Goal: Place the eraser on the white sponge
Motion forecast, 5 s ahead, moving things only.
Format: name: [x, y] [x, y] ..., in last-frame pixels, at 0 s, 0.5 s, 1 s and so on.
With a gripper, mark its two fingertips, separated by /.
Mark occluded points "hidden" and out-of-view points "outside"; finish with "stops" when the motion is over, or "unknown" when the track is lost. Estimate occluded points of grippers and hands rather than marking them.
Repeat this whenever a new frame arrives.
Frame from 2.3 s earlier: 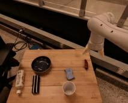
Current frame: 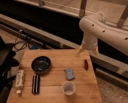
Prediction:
robot's right gripper: [80, 55]/[98, 57] [76, 55]/[93, 57] [72, 55]/[89, 57] [67, 55]/[85, 56] [61, 56]/[77, 58] [49, 62]/[65, 62] [39, 64]/[56, 62] [33, 67]/[50, 65] [28, 69]/[46, 68] [28, 71]/[45, 70] [28, 72]/[45, 71]

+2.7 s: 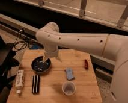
robot's right gripper: [45, 63]/[61, 62] [37, 65]/[54, 63] [30, 68]/[47, 66] [27, 70]/[44, 69] [28, 71]/[45, 70] [29, 73]/[45, 72] [29, 75]/[44, 75] [28, 76]/[44, 75] [28, 76]/[44, 76] [29, 78]/[45, 78] [30, 79]/[45, 79]

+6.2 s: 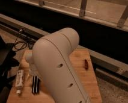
black eraser with white stripes: [36, 84] [36, 84] [36, 84] [36, 84] [36, 84] [37, 84] [37, 83] [37, 83] [37, 83] [38, 83] [38, 83]
robot's right gripper: [29, 82]/[43, 81] [29, 82]/[44, 81] [30, 83]/[44, 83] [31, 84]/[45, 83] [33, 83]/[43, 82] [34, 82]/[43, 81] [37, 79]/[43, 78] [38, 76]/[46, 75] [32, 78]/[46, 76] [32, 80]/[46, 78] [32, 83]/[46, 81]

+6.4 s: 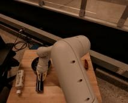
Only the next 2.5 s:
black eraser with white stripes: [40, 83] [40, 81] [41, 79] [40, 79] [46, 80] [50, 80]
robot's right gripper: [41, 81]/[42, 81] [42, 80]/[43, 79] [40, 79]/[44, 78] [38, 78]/[46, 78] [41, 76]/[43, 76] [39, 80]/[46, 79]

